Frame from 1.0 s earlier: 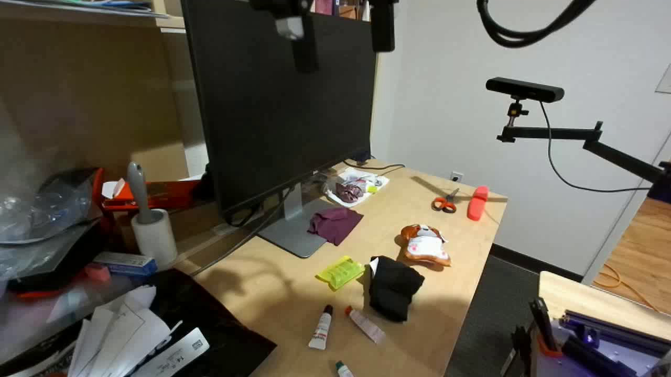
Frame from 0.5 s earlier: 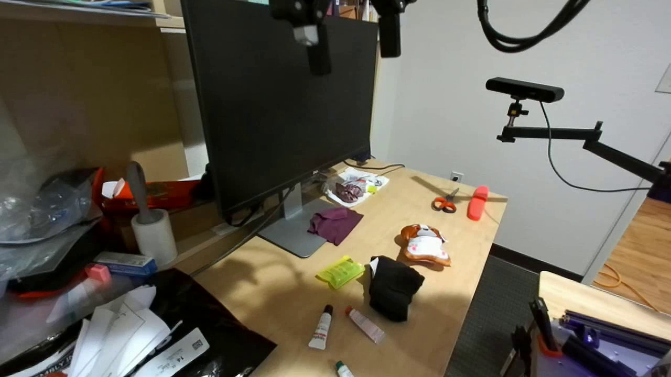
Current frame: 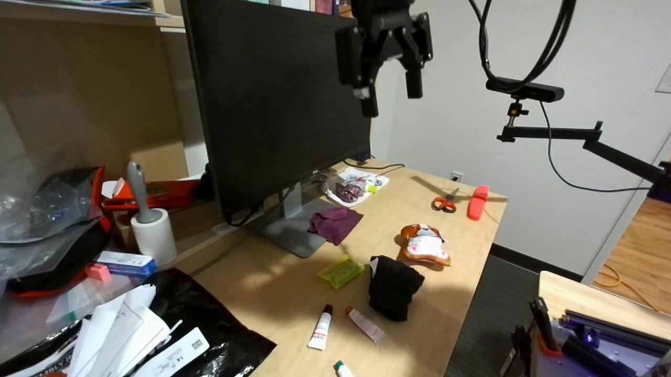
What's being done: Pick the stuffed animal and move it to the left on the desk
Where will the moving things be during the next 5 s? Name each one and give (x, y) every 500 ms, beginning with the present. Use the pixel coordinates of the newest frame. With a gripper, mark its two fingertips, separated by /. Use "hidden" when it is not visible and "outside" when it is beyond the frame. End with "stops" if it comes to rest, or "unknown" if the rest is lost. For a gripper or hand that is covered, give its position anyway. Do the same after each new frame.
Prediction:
orange and white stuffed animal: (425, 245) (425, 245) (425, 245) (425, 245) (425, 245) (424, 246) (423, 248) (423, 246) (428, 250) (435, 256) (451, 280)
gripper: (415, 98)/(373, 115) (429, 144)/(397, 165) (429, 148)/(398, 169) (433, 168)/(400, 177) (454, 192)/(421, 192) (448, 229)/(414, 225) (441, 245)/(409, 243) (430, 246)/(413, 245) (434, 251)/(429, 251) (433, 251)/(429, 252) (453, 281)/(450, 283)

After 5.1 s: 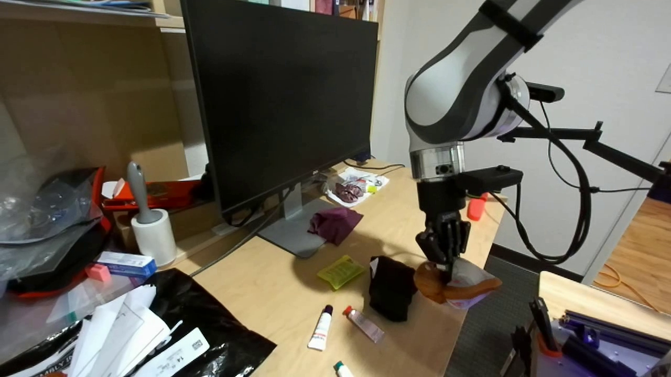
orange and white stuffed animal: (454, 284) (429, 312) (382, 376) hidden hidden hidden hidden (320, 376) hidden hidden hidden
gripper: (453, 280)/(450, 283) (429, 307)/(426, 309) outside outside outside outside outside outside (287, 374)/outside (271, 313)/(218, 365) (292, 202)/(250, 210)

